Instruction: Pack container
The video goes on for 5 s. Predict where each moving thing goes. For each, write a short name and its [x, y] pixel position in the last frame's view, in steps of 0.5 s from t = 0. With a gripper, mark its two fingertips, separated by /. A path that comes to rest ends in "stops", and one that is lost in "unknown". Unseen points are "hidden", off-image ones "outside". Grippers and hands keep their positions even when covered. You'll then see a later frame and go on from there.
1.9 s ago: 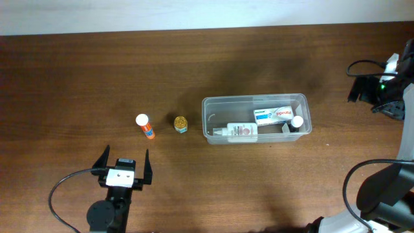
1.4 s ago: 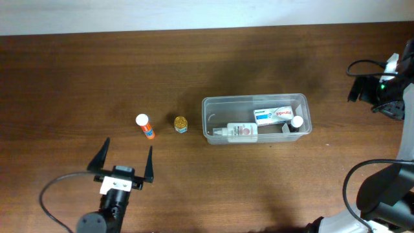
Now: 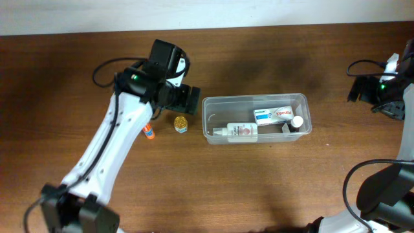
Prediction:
small gold-lidded jar: [180, 124] [180, 124] [180, 124] [179, 124] [178, 124] [180, 110] [185, 86] hidden hidden hidden hidden
robot's left gripper: [161, 96]/[193, 102] [162, 106]/[192, 109] [163, 121]/[192, 124] [164, 124]/[192, 128] [171, 125]/[185, 126] [173, 123]/[184, 124] [176, 85]/[188, 86] [244, 100]/[256, 106] [262, 119]/[272, 126] [265, 118]/[275, 124] [263, 124]/[273, 131]

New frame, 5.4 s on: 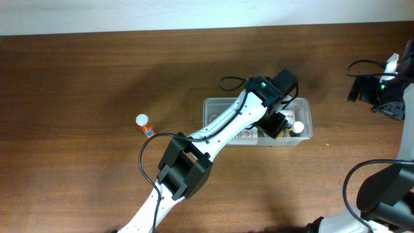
orange tube with white cap: [146, 126] [146, 126] [146, 126] [146, 126] [146, 126] [146, 126] [147, 121] [161, 107] [221, 112] [243, 119] [244, 120]
robot's left gripper: [259, 122]/[277, 134] [260, 103]/[281, 116] [191, 58]/[223, 65] [121, 107]/[156, 105] [130, 129]/[161, 126] [138, 128]/[154, 126] [142, 128]/[150, 127] [166, 97]/[175, 98] [235, 111]/[243, 115] [241, 113]/[249, 117] [239, 110]/[248, 114]

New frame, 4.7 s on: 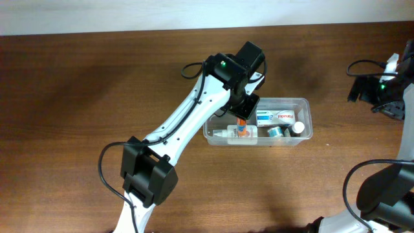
orange tube with white cap: [241, 122] [245, 119] [248, 116] [249, 113] [249, 113] [249, 113] [245, 112] [234, 116] [229, 118] stops
robot's left gripper: [240, 111]/[249, 115] [243, 107]/[252, 111] [241, 104]/[260, 113] [233, 97]/[257, 107] [236, 82]/[259, 92] [242, 91]/[263, 101] [245, 93]/[254, 98] [230, 94]/[240, 98] [201, 68]/[229, 76] [133, 65]/[170, 70] [96, 162]/[141, 169]

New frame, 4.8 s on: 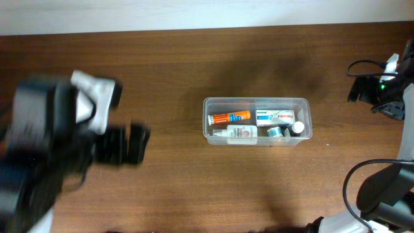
robot's left gripper: [107, 127]/[150, 132] [85, 181]/[133, 198] [112, 130]/[150, 144] [98, 140]/[139, 147] [101, 140]/[140, 145] [109, 143]/[145, 149] [111, 146]/[147, 152] stops
robot's right gripper: [349, 98]/[381, 111] [349, 98]/[381, 111] [349, 98]/[382, 111] [349, 98]/[381, 111] [349, 98]/[381, 111] [349, 98]/[381, 111] [349, 98]/[381, 111] [349, 98]/[382, 111] [353, 90]/[386, 104] [380, 68]/outside [347, 96]/[394, 102]

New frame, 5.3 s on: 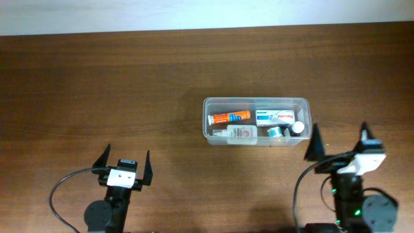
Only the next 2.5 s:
robot's right gripper: [315, 124]/[356, 124] [293, 136]/[330, 132] [286, 141]/[320, 137] stops

